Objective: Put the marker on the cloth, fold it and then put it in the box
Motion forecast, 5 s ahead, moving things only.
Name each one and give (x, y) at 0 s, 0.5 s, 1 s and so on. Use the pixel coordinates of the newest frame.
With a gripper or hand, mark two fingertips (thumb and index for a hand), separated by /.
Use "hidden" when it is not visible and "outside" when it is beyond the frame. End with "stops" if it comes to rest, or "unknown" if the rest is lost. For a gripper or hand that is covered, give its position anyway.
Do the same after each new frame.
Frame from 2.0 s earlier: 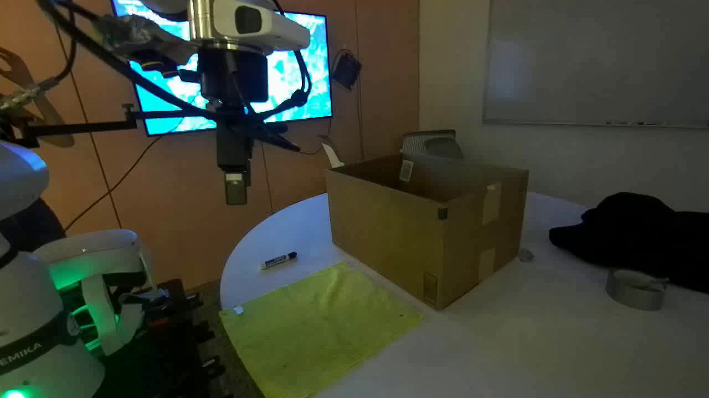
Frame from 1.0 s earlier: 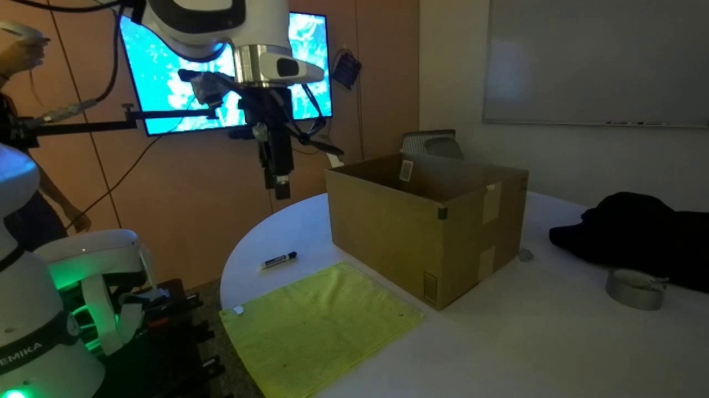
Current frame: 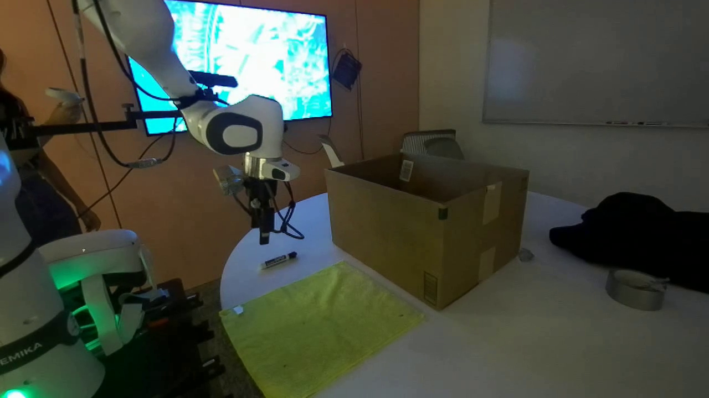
black and white marker: (278, 261) (278, 261) (278, 261) (278, 261) (277, 259) (276, 257) (287, 262) (309, 281) (321, 305) (325, 315) (326, 314)
human hand on the left: (73, 101)/(81, 109) (96, 115)/(104, 124) (103, 119)/(111, 129) (101, 119)/(109, 129) (92, 109)/(100, 119) (80, 94)/(87, 103) (68, 100)/(76, 108) (61, 113)/(70, 122) (64, 125)/(72, 133) (60, 125)/(69, 133) (52, 107)/(58, 115)
gripper: (265, 243)/(256, 229) (263, 247)/(251, 233) (275, 256)/(262, 244) (286, 265)/(274, 254) (285, 261)/(280, 256) (282, 259)/(279, 257) (294, 257)/(290, 256) (317, 281)/(314, 279) (334, 306)/(331, 304) (335, 316)/(331, 314) (340, 315)/(330, 308)

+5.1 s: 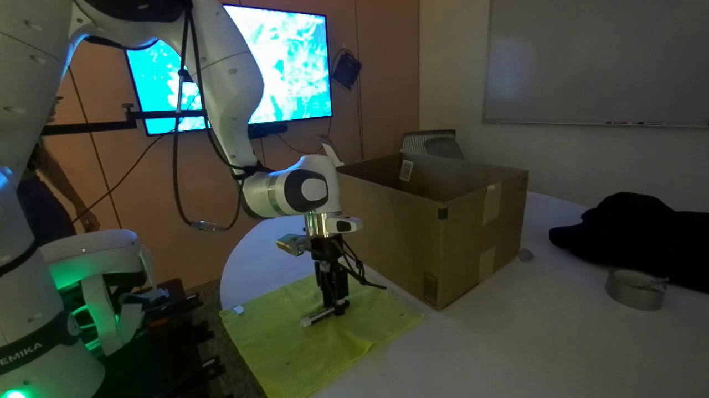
human hand on the left: (51, 104)/(57, 112) (47, 100)/(54, 111) (52, 116)/(61, 126) (54, 123)/(63, 132) (56, 130)/(65, 138) outside outside outside outside outside outside
gripper: (341, 314)/(330, 306) (332, 292)/(318, 281) (296, 285)/(283, 271) (284, 291)/(268, 276) (283, 302)/(268, 286) (282, 300)/(273, 290) (285, 298)/(284, 298) (300, 290)/(299, 289) (313, 311)/(313, 310) (309, 337)/(309, 328) (295, 353)/(301, 324)

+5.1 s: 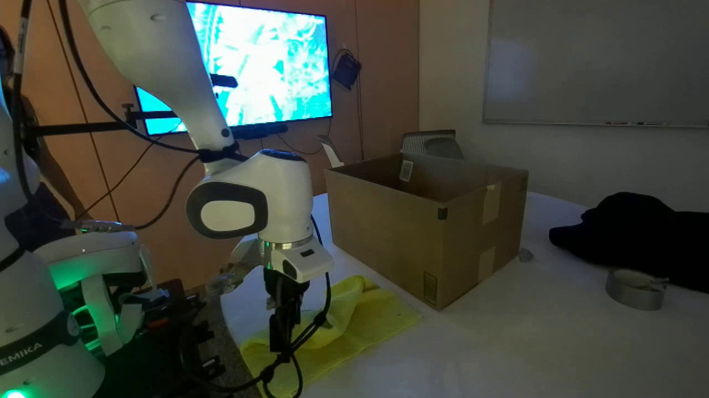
yellow cloth: (326, 334) (326, 334) (326, 334) (325, 335) (323, 336) (324, 336) (343, 325) (355, 306) (357, 300) (366, 307) (373, 307)
human hand on the left: outside outside outside outside outside outside outside outside (67, 108)/(78, 117) (79, 118)/(89, 127) (78, 115)/(86, 124)
gripper: (287, 358)/(296, 324) (273, 372)/(281, 332) (268, 379)/(263, 341) (268, 394)/(256, 358) (263, 392)/(257, 374) (261, 388)/(261, 388) (299, 348)/(299, 347) (324, 272)/(323, 271) (321, 262)/(321, 261) (339, 280)/(339, 280) (345, 288)/(344, 286)

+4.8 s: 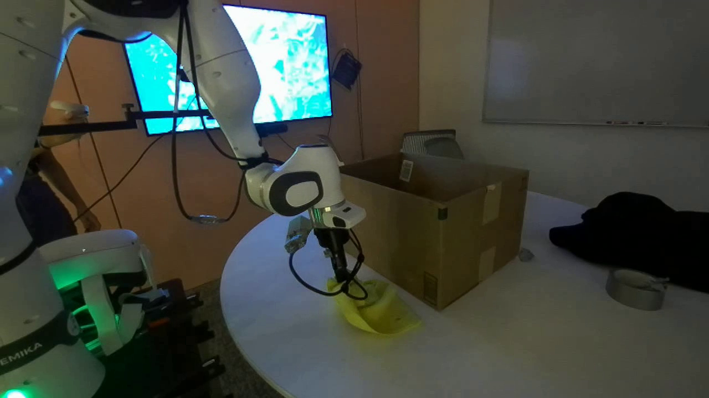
black and white marker: hidden hidden hidden hidden hidden hidden hidden hidden (373, 320) (367, 305) (368, 237)
yellow cloth: (373, 307) (372, 307) (367, 310) (365, 307) (364, 307) (365, 309) (375, 314) (378, 316) (379, 317) (377, 301) (381, 236)
human hand on the left: (78, 115)/(86, 124) outside outside (50, 85)/(57, 97) (60, 105)/(69, 116) (75, 133)/(84, 143) (76, 139)/(85, 150) outside outside outside (68, 9)/(79, 22)
human hand on the right: (99, 222)/(92, 232) (98, 222)/(91, 232) (105, 220)/(99, 230) (98, 222)/(91, 232) (96, 222)/(86, 232) (101, 219)/(90, 229) (104, 218)/(93, 228) (106, 219)/(95, 229) (106, 220)/(97, 230) (114, 220)/(106, 229) (137, 215)/(128, 226)
gripper: (345, 287)/(345, 286) (343, 285)/(340, 277) (333, 277)/(322, 261) (339, 262)/(320, 251) (340, 262)/(311, 260) (360, 284)/(327, 286) (383, 310)/(348, 312) (382, 316)/(357, 315) (372, 317)/(366, 316) (368, 298)/(368, 298) (381, 220)/(381, 220)

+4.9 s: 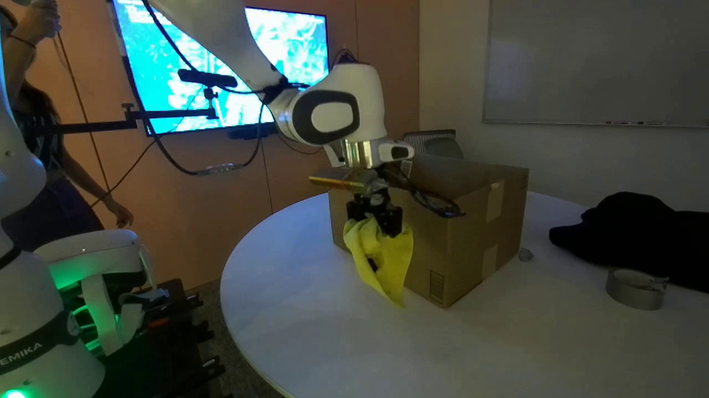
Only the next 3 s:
black and white marker: (369, 258) (367, 179) (378, 167) hidden hidden hidden hidden
yellow cloth: (380, 255) (383, 183) (389, 169) (403, 187) hidden hidden hidden
human hand on the left: (49, 4)/(60, 17) (119, 21)/(134, 35) (162, 52)/(174, 65) (162, 63)/(170, 71) outside outside outside
human hand on the right: (132, 217)/(123, 228) (151, 209)/(143, 219) (151, 209)/(144, 219) (156, 210)/(145, 219) (160, 213)/(146, 222) stops
gripper: (378, 245)/(378, 245) (383, 167)/(383, 166) (394, 154)/(394, 154) (405, 179)/(403, 177) (407, 178)/(396, 175) (408, 153)/(391, 153) (364, 165)/(348, 161)

